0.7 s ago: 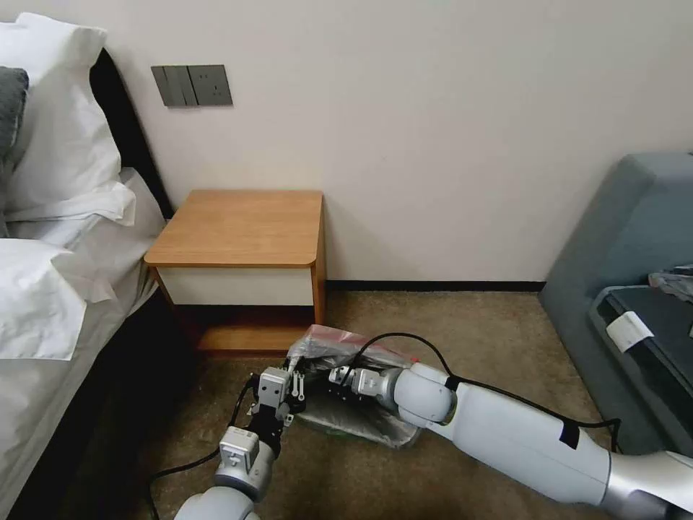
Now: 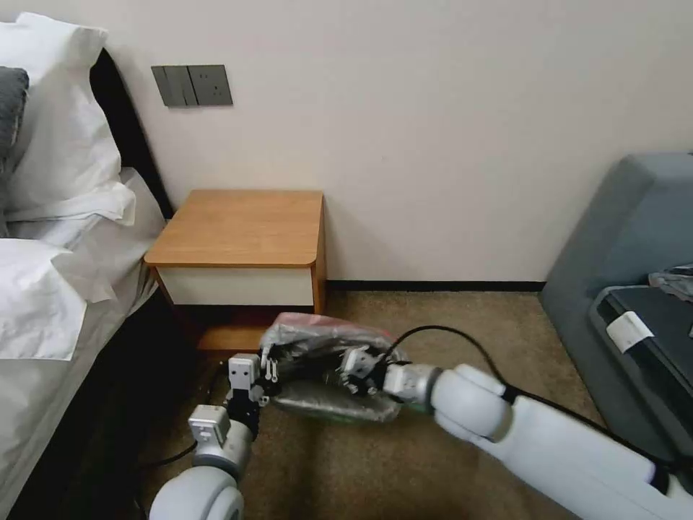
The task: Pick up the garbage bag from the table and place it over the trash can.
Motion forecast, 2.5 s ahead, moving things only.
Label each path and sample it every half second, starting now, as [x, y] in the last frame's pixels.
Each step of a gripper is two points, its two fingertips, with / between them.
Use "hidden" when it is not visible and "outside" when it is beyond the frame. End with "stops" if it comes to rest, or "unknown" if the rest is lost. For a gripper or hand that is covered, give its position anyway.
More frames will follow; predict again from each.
translucent garbage bag: [334, 367] [329, 369] [335, 398] [339, 420] stops
green trash can: [331, 373] [328, 376] [333, 405] [338, 428] stops
robot's left gripper: [276, 339]/[278, 339] [269, 348]/[271, 348] [281, 391]/[283, 390] [279, 400]/[286, 399] [261, 404]/[292, 397] [234, 362]/[280, 353]
robot's right gripper: [324, 360]/[324, 361] [363, 296]/[348, 308] [440, 269]/[396, 280] [436, 275]/[388, 288] [433, 280]/[386, 293] [454, 327]/[401, 328]

